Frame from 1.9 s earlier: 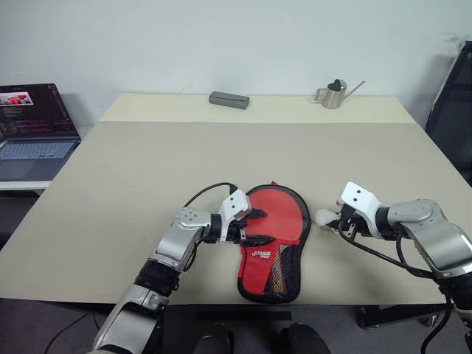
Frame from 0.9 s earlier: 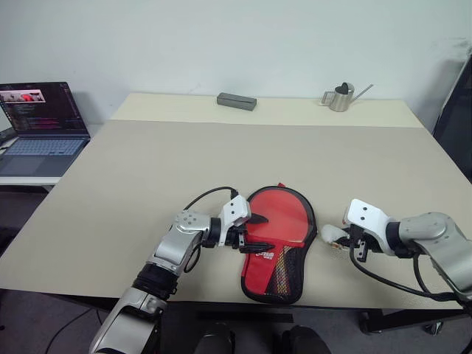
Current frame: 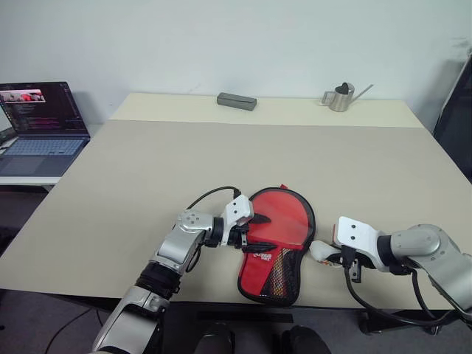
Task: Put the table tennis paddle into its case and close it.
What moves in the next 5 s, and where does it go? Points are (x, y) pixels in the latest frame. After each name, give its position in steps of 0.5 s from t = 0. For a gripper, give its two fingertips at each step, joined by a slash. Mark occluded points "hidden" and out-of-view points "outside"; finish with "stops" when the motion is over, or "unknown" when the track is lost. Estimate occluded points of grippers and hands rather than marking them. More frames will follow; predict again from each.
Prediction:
red and black paddle case: (277, 243) (275, 243) (276, 242) (280, 246) (284, 249) (285, 252) (284, 250) (279, 249) (275, 248) (273, 247) (269, 246)
white plush keychain: (324, 251) (323, 251) (323, 251) (327, 258) (330, 266) (327, 275) (321, 279) (322, 272) (322, 268) (321, 267) (316, 264)
left gripper: (271, 221)/(278, 246) (278, 218)/(285, 243) (282, 218)/(289, 243) (287, 221)/(292, 247) (292, 225)/(296, 251) (294, 226)/(298, 253) (293, 225)/(297, 251) (283, 220)/(288, 245) (247, 203)/(256, 224) (230, 198)/(241, 218) (224, 201)/(236, 220)
right gripper: (324, 248)/(324, 259) (324, 247)/(324, 258) (324, 246)/(324, 257) (328, 254)/(328, 266) (332, 262)/(332, 274) (329, 270)/(328, 284) (325, 268)/(322, 290) (323, 226)/(313, 248) (309, 198)/(295, 215) (299, 194)/(288, 204) (288, 193)/(283, 197)

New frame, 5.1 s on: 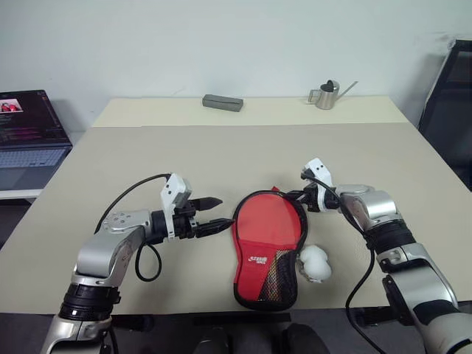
red and black paddle case: (268, 246) (262, 229) (258, 225) (259, 226) (261, 227) stops
white plush keychain: (315, 263) (309, 257) (307, 255) (308, 255) (310, 256) (312, 256) (313, 256) (313, 256) (323, 245) (335, 231) (330, 231)
left gripper: (223, 201)/(235, 221) (222, 202)/(233, 222) (229, 203)/(239, 224) (247, 202)/(255, 224) (265, 201)/(271, 225) (268, 209)/(274, 233) (272, 209)/(278, 233) stops
right gripper: (286, 193)/(282, 196) (277, 178)/(274, 182) (277, 177)/(274, 184) (296, 186)/(289, 199) (315, 195)/(303, 215) (325, 222)/(316, 249) (308, 232)/(305, 268) (306, 241)/(307, 277) (317, 232)/(317, 257) (332, 223)/(331, 235) (329, 224)/(328, 237)

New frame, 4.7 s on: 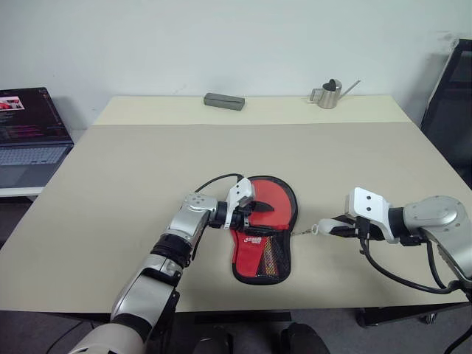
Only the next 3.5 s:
red and black paddle case: (263, 227) (265, 228) (266, 229) (269, 230) (271, 231) stops
white plush keychain: (332, 227) (330, 234) (328, 249) (323, 285) (315, 319) (307, 326) (319, 291) (327, 286)
left gripper: (275, 209)/(281, 232) (276, 210)/(282, 233) (277, 211)/(283, 235) (280, 213)/(285, 236) (283, 214)/(287, 238) stops
right gripper: (330, 220)/(329, 232) (328, 227)/(327, 240) (326, 242)/(326, 256) (322, 277)/(325, 293) (313, 311)/(319, 327) (298, 315)/(308, 339) (298, 276)/(303, 303) (305, 241)/(305, 277)

